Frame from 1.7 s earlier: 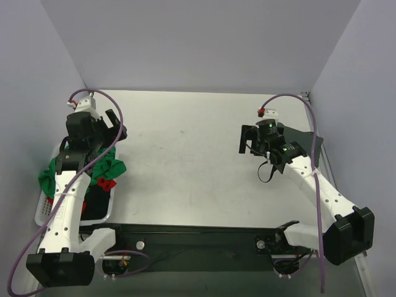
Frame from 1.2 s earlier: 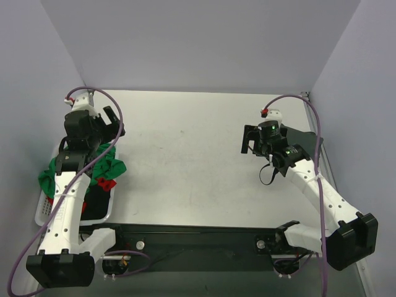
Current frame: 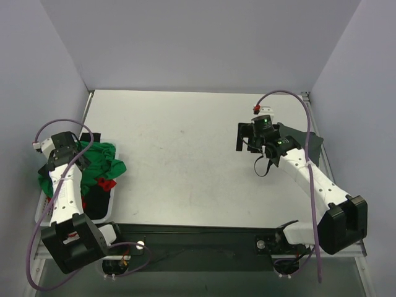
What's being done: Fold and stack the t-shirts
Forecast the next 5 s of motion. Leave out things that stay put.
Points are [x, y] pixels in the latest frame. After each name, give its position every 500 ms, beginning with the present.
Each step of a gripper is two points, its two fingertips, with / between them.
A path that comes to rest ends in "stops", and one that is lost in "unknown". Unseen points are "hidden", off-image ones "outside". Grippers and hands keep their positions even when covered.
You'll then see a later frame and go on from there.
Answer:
green t-shirt: [84, 171] [89, 164] [104, 138] [156, 130] [193, 142] [197, 148] [197, 147] [198, 146] [198, 144] [197, 143] [196, 140]
robot's left gripper: [63, 185]/[79, 169] [79, 174]/[79, 174] [91, 112]/[91, 112] [172, 76]/[172, 76] [157, 140]/[170, 136] [166, 169]/[176, 167] [174, 173]/[180, 171] [180, 166]/[180, 166] [160, 150]/[160, 150] [143, 127]/[143, 127] [139, 111]/[139, 111]
robot's right gripper: [239, 144]/[263, 145] [237, 142]/[261, 143] [238, 142]/[262, 143] [244, 142]/[268, 144] [245, 146]/[268, 148] [224, 155]/[241, 156] [216, 150]/[232, 151] [214, 141]/[227, 142] [231, 137]/[233, 138] [250, 128]/[253, 128] [256, 127]/[259, 127]

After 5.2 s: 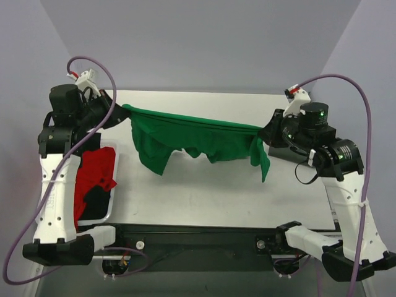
green t-shirt: [196, 137] [195, 142] [200, 140] [200, 140] [200, 140] [200, 140] [200, 140] [198, 141] [193, 139] [211, 142] [206, 162]
robot's left gripper: [129, 112]/[129, 112] [147, 96]/[148, 96] [150, 130]/[157, 128] [140, 156]/[147, 154] [143, 160]/[149, 158] [147, 155]/[148, 155] [142, 146]/[142, 146] [137, 143]/[137, 143] [123, 133]/[123, 133] [114, 123]/[114, 123] [136, 140]/[136, 140]
robot's right gripper: [260, 132]/[263, 132] [249, 119]/[251, 119] [240, 122]/[257, 126] [238, 138]/[254, 143] [238, 145]/[254, 150] [236, 151]/[252, 156] [241, 166]/[259, 170] [245, 171]/[257, 173] [253, 152]/[255, 152] [269, 103]/[273, 103] [245, 143]/[256, 146]

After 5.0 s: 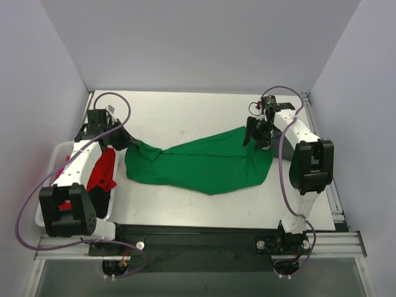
green t-shirt: [206, 163] [206, 163] [206, 163] [206, 163] [206, 163] [206, 156] [208, 108] [199, 108] [205, 112] [183, 99] [183, 141]
robot's left gripper: [137, 141]/[137, 141] [139, 145]/[139, 145] [139, 145]/[139, 145] [139, 146]/[139, 146] [139, 146]/[139, 146] [139, 120]/[139, 120] [102, 71]/[102, 71] [107, 33]/[107, 33] [138, 46]/[138, 46] [70, 50]/[70, 50] [97, 34]/[97, 34]
robot's right gripper: [244, 145]/[255, 148] [241, 150]/[249, 152] [241, 152]/[249, 154] [240, 153]/[246, 155] [241, 155]/[243, 155] [255, 115]/[257, 116] [295, 73]/[297, 74] [306, 63]/[309, 64] [281, 72]/[284, 72] [304, 74]/[308, 74] [297, 75]/[300, 75]

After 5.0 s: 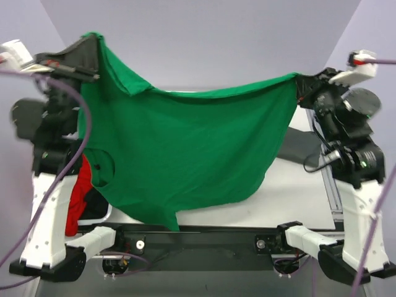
green t-shirt: [183, 141] [201, 152] [216, 160] [217, 162] [213, 160] [209, 158] [207, 157] [204, 153] [199, 145] stops
robot's left gripper: [97, 34]/[97, 34] [162, 113]/[172, 108] [170, 124]/[182, 118] [178, 154]/[189, 148] [165, 152]/[176, 145] [161, 145]/[172, 140] [163, 144]/[174, 139] [159, 139]/[169, 133] [160, 129]/[169, 123] [158, 125]/[170, 120] [154, 151]/[167, 147]
robot's right gripper: [297, 75]/[299, 75] [249, 112]/[265, 119] [245, 119]/[263, 126] [238, 135]/[255, 142] [238, 140]/[255, 147] [235, 141]/[253, 148] [234, 147]/[251, 153] [230, 139]/[247, 145] [228, 133]/[244, 140] [229, 132]/[246, 139] [227, 157]/[245, 162]

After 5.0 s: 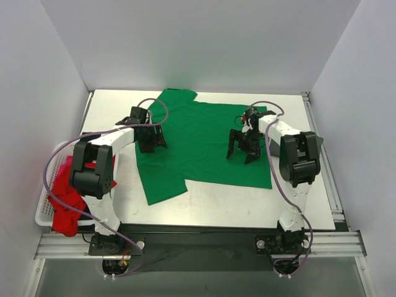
green t-shirt: [199, 145] [200, 142] [202, 137] [202, 137] [202, 137] [202, 137] [202, 137] [201, 139] [201, 139] [200, 142] [197, 149]
robot's left gripper: [154, 151]/[166, 147] [157, 145]/[168, 141] [159, 139]/[171, 136] [150, 158]/[160, 156] [143, 184]/[149, 183] [148, 187]/[150, 186] [150, 189]/[150, 189] [148, 192]/[148, 192] [147, 193]/[147, 193] [147, 193]/[147, 193] [144, 198]/[144, 198]
robot's right gripper: [228, 158]/[246, 163] [232, 153]/[250, 159] [232, 143]/[249, 149] [232, 139]/[249, 146] [234, 139]/[252, 145] [235, 143]/[253, 150] [251, 162]/[268, 170] [265, 172]/[275, 178] [268, 180]/[275, 184] [270, 182]/[272, 183] [264, 188]/[266, 189]

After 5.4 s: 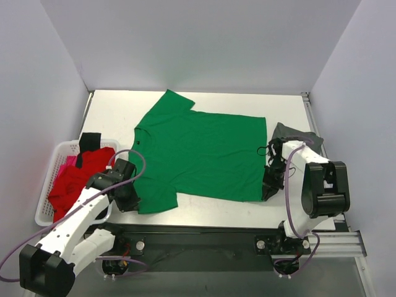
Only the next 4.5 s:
green t-shirt: [194, 155] [197, 155] [197, 151] [198, 146] [198, 143] stops
robot's left gripper: [138, 209]/[138, 209] [142, 186]/[142, 186] [155, 154]/[155, 154] [162, 132]/[162, 132] [160, 123]/[160, 123] [158, 121]/[158, 121] [159, 120]/[159, 120] [155, 118]/[167, 115] [147, 146]/[158, 142] [140, 157]/[151, 154]
robot's right gripper: [263, 199]/[265, 200] [268, 196]/[270, 197] [265, 179]/[268, 180] [267, 169]/[269, 170] [267, 165]/[269, 166] [268, 160]/[270, 162] [268, 160]/[270, 161] [264, 151]/[275, 159] [262, 173]/[273, 179] [266, 177]/[272, 181]

